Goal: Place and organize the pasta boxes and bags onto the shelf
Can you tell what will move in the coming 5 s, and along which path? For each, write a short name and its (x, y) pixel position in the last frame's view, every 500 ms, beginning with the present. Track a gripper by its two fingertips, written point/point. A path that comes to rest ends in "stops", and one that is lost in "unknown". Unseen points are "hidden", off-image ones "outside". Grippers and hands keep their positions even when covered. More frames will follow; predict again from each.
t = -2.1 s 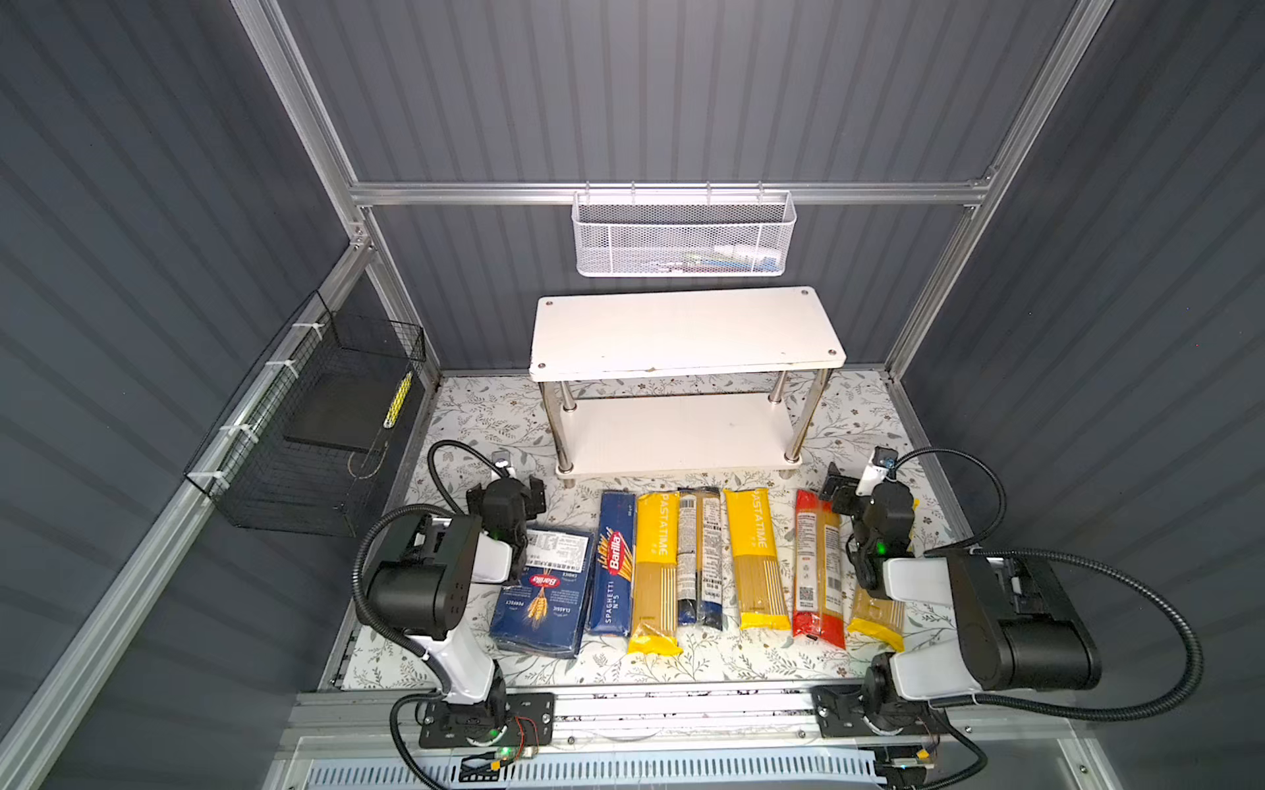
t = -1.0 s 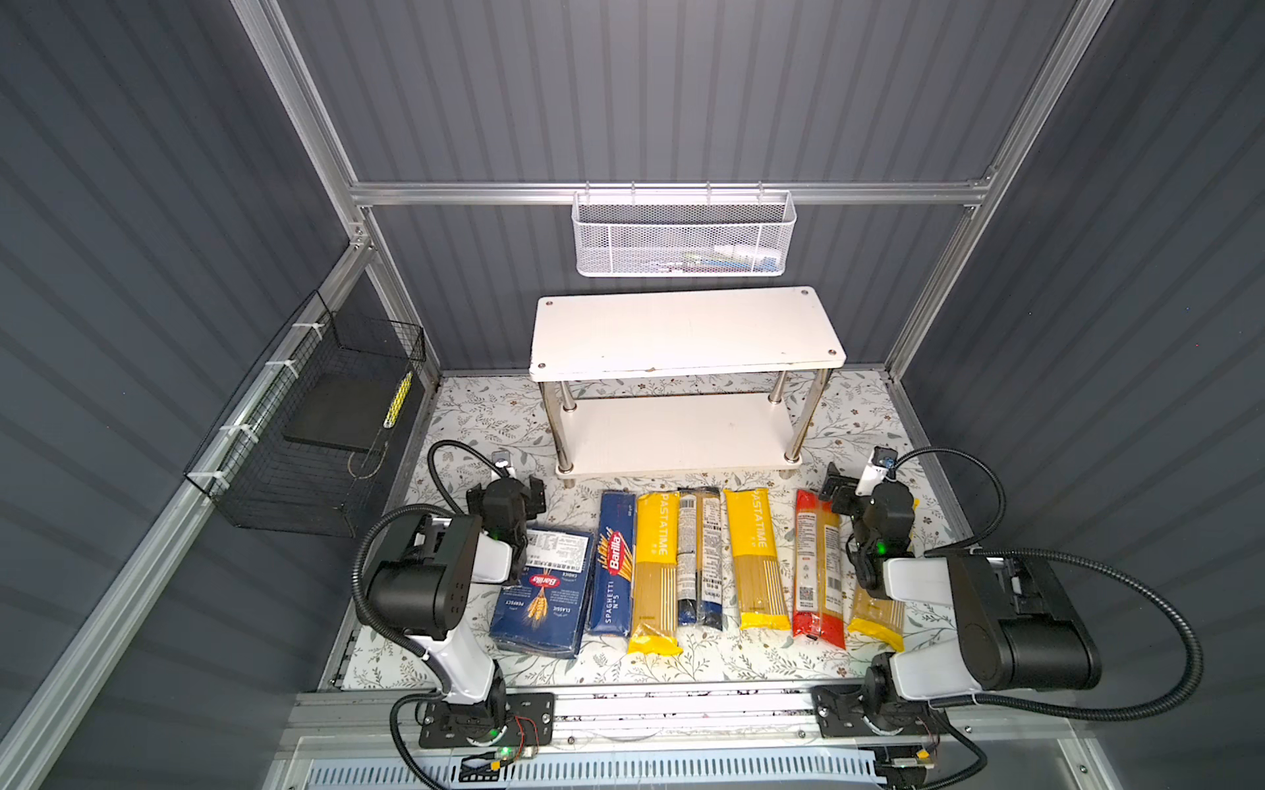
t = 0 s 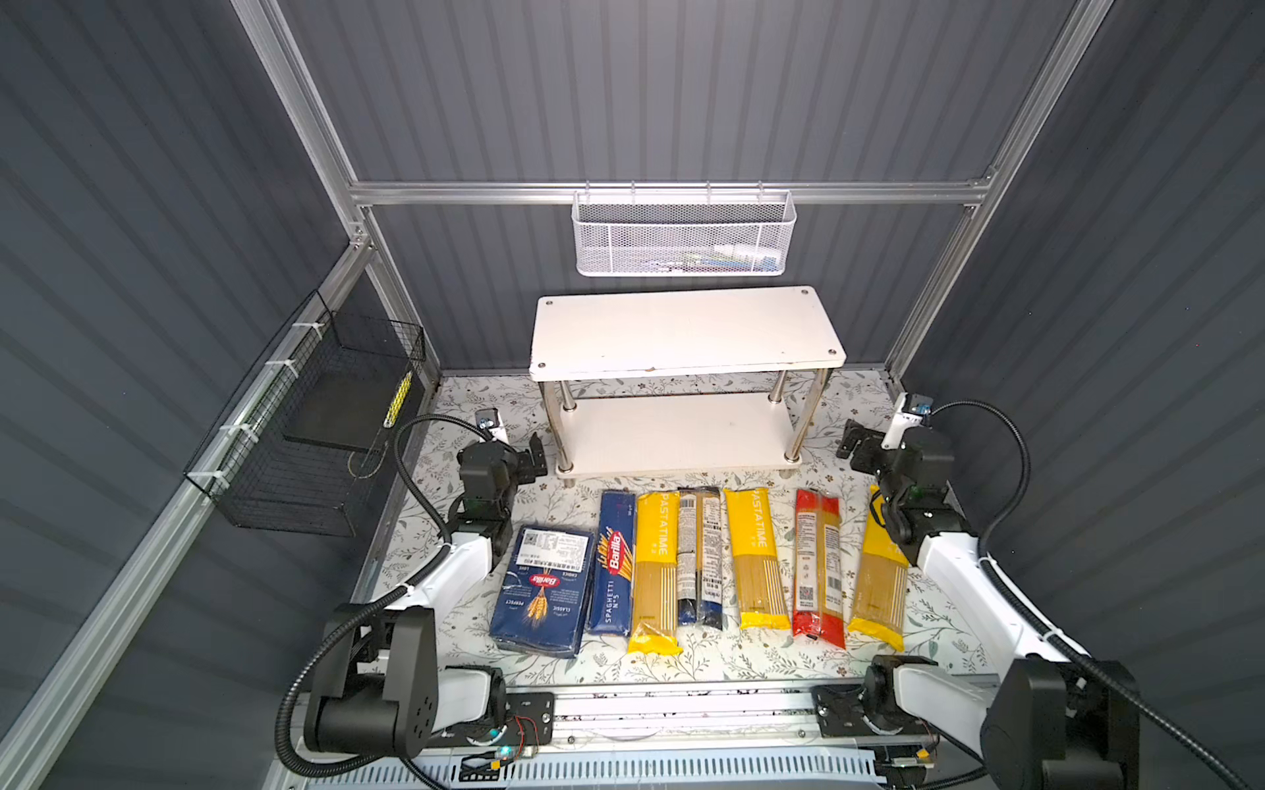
left gripper: (488, 442)/(536, 434) (504, 472)/(547, 466) (523, 481)/(566, 478) stops
right gripper: (848, 421)/(893, 433) (818, 486)/(854, 498) (809, 514)/(849, 527) (801, 529)/(848, 543) (797, 536)/(847, 550) (794, 543)/(845, 557) (794, 545)/(844, 559) (796, 545)/(844, 559) (800, 545)/(836, 557) (803, 545)/(828, 554) (803, 543)/(826, 551)

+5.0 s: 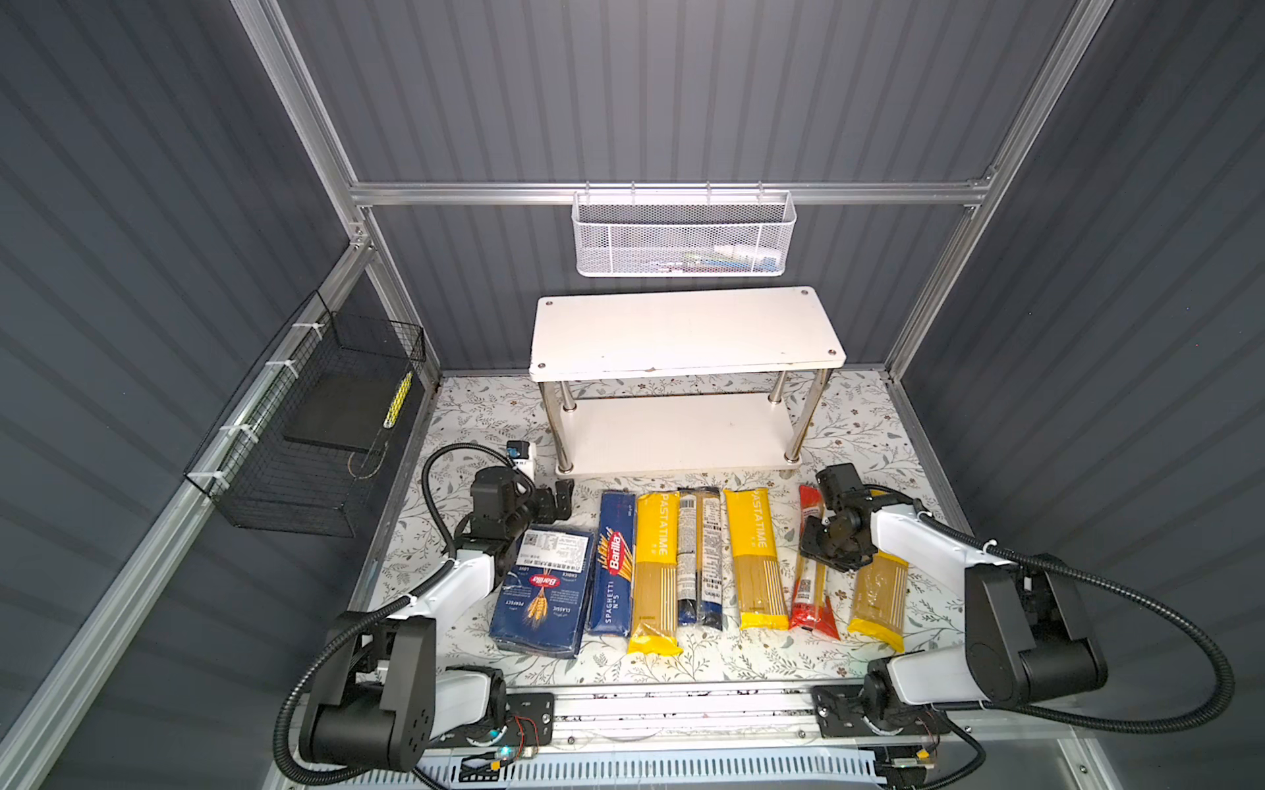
red spaghetti bag: (812, 559) (812, 558) (812, 556) (809, 542) (805, 516) (807, 492) (811, 463) (814, 434) (817, 400) (818, 357) (813, 326)
right gripper: (803, 543)/(826, 551) (804, 542)/(826, 550) (804, 540)/(825, 548) (799, 528)/(818, 536) (793, 504)/(810, 512) (793, 480)/(809, 488) (796, 452)/(812, 459) (799, 424)/(814, 430) (801, 391)/(817, 397) (802, 350)/(818, 355) (799, 320)/(815, 326)

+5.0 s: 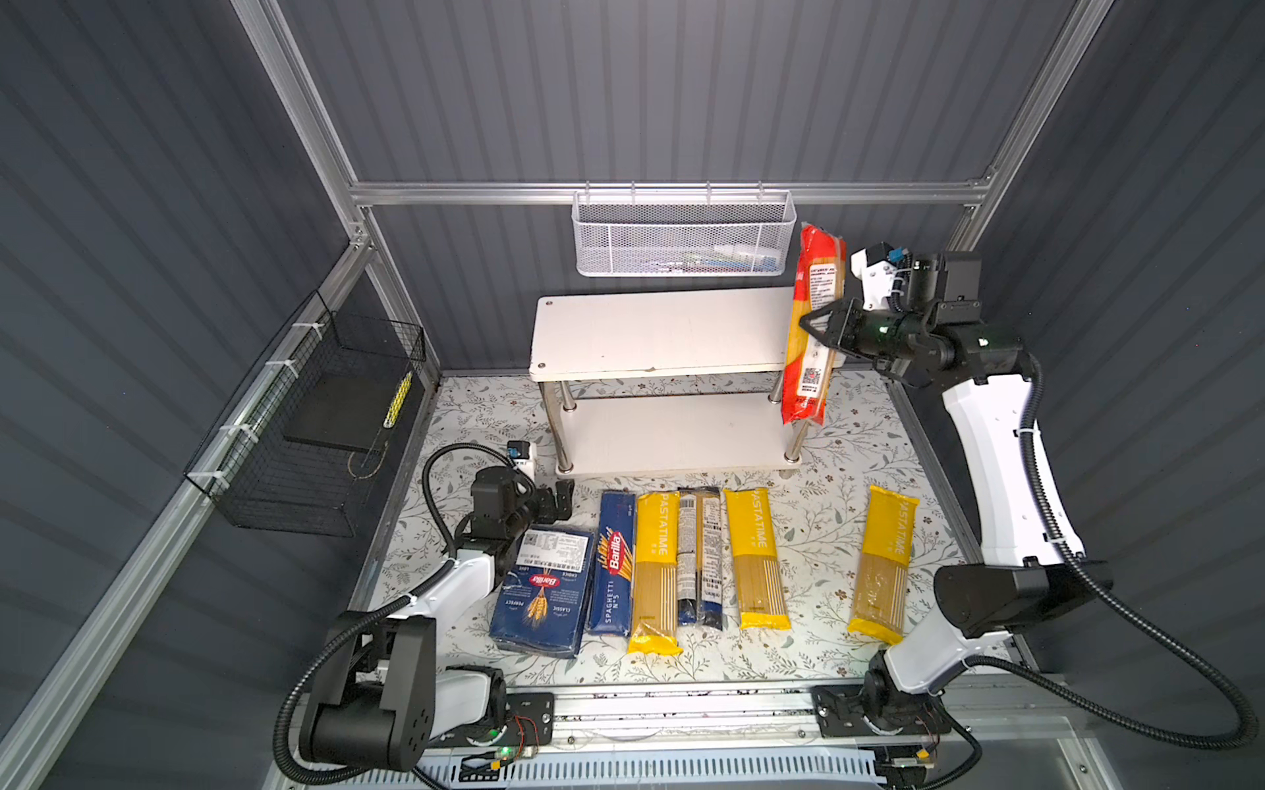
right gripper: (798, 318)/(814, 324) (797, 293)/(813, 299) (795, 294)/(817, 301) (800, 306)/(830, 315) (815, 336)/(840, 345) (814, 391)/(837, 399) (801, 397)/(824, 405) (793, 387)/(814, 395) (784, 385)/(806, 393) (780, 389)/(802, 397) (788, 422)/(812, 428)

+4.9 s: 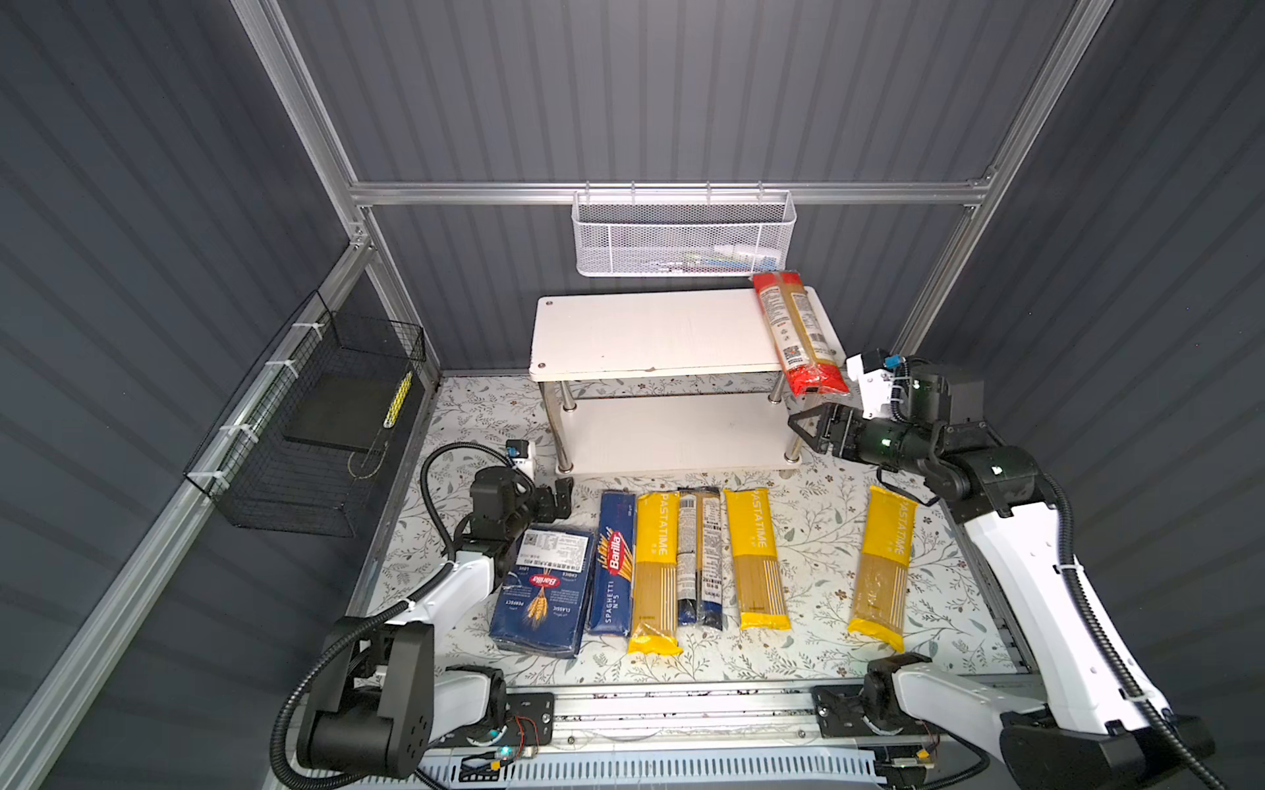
yellow spaghetti bag: (882, 567) (882, 567) (882, 567) (882, 567) (882, 567) (882, 567) (882, 567) (882, 567) (877, 565) (867, 560) (858, 555)
right gripper: (787, 417)/(810, 423) (797, 458)/(820, 462) (824, 493)/(848, 490) (852, 508)/(884, 519) (876, 512)/(911, 548) (874, 515)/(916, 562) (874, 522)/(919, 574) (871, 523)/(918, 579) (863, 524)/(913, 578) (852, 526)/(903, 571) (841, 527)/(893, 564)

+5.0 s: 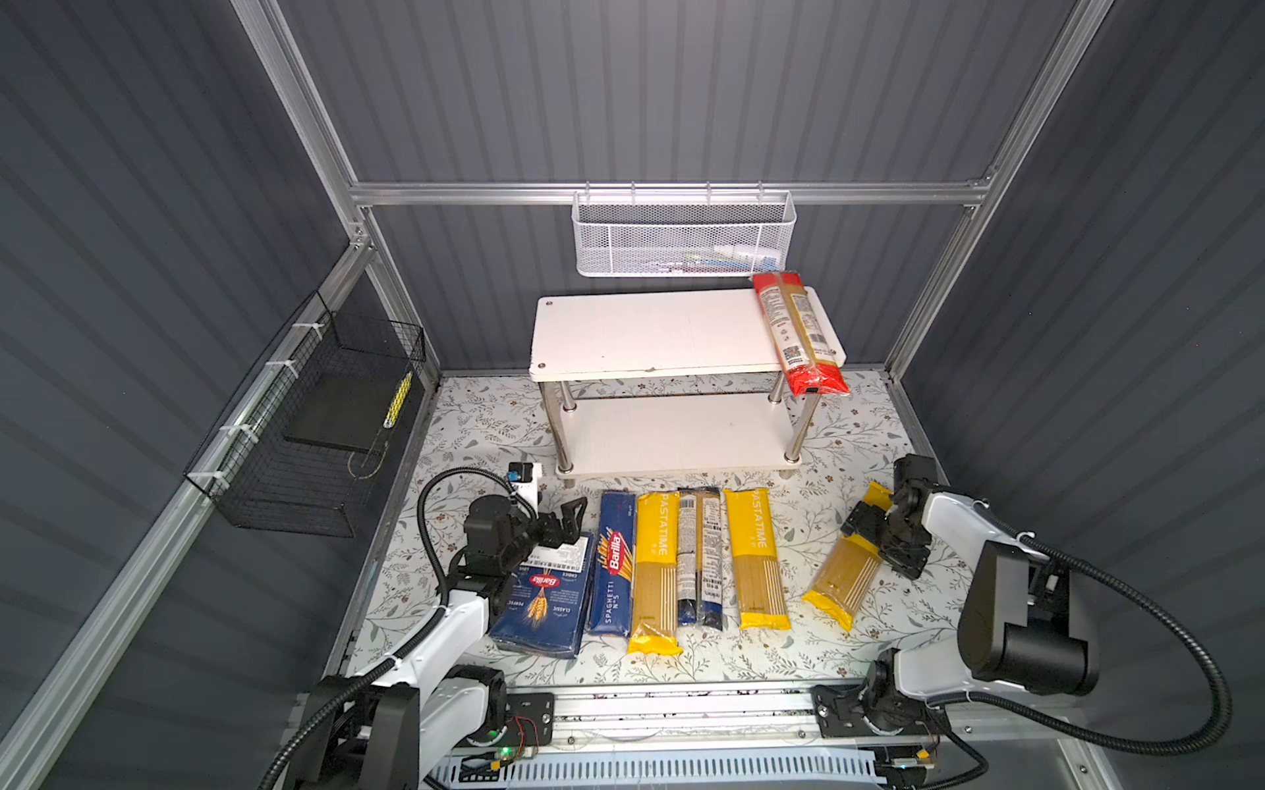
yellow spaghetti bag: (858, 555) (858, 555) (858, 555) (855, 554) (853, 552) (848, 552) (839, 548) (828, 541) (826, 549) (821, 557) (820, 559)
right gripper: (842, 527)/(893, 565) (834, 523)/(888, 559) (828, 529)/(882, 563) (831, 532)/(877, 560) (834, 536)/(872, 557) (836, 540)/(866, 555) (830, 537)/(855, 550) (820, 531)/(841, 543) (818, 537)/(840, 549) (815, 542)/(838, 553) (806, 538)/(844, 553)

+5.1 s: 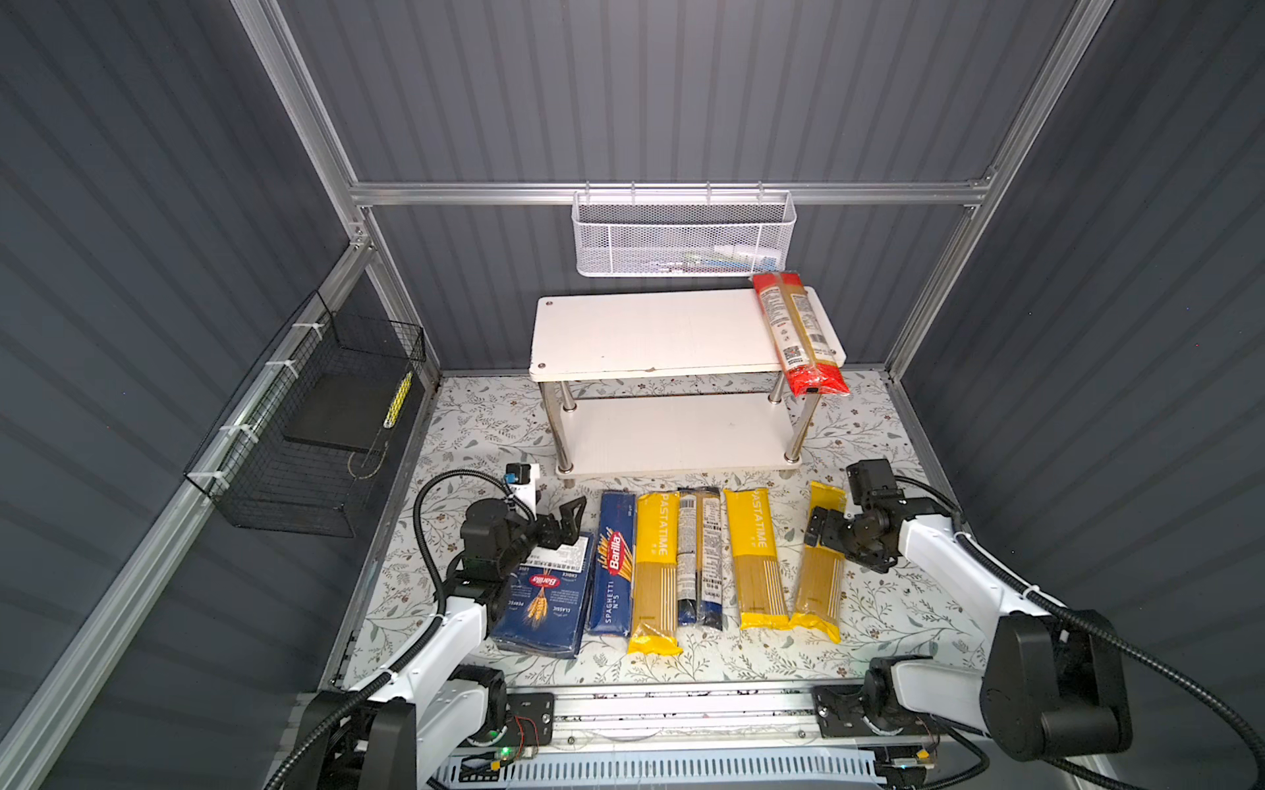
yellow spaghetti bag: (820, 559) (820, 559) (820, 559) (820, 559) (814, 555) (817, 538) (828, 516) (853, 489) (872, 457) (849, 407) (814, 375)
right gripper: (804, 537)/(846, 553) (798, 543)/(848, 561) (797, 543)/(846, 563) (806, 547)/(834, 557) (804, 543)/(828, 553) (804, 527)/(824, 537) (814, 507)/(831, 516) (836, 481)/(854, 489) (852, 450)/(870, 458) (830, 402)/(848, 409) (797, 373)/(814, 379)

